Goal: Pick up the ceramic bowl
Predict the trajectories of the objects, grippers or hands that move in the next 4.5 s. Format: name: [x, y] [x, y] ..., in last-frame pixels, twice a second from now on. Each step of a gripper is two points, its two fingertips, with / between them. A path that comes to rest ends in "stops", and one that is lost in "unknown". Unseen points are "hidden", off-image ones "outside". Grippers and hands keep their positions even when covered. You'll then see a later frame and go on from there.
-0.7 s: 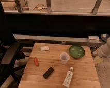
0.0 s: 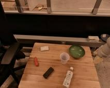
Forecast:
green ceramic bowl: [77, 52] [77, 52] [77, 52] [77, 52] [77, 52] [77, 52] [77, 52] [77, 51] [77, 50] [77, 45]
robot's right gripper: [94, 63]/[94, 53] [94, 63]/[94, 53] [94, 63]/[94, 53] [92, 63]/[92, 53] [84, 58]/[83, 49] [83, 58]/[82, 48] [78, 59]/[78, 50] [77, 62]/[77, 54] [76, 58]/[76, 57] [77, 51]/[77, 51]

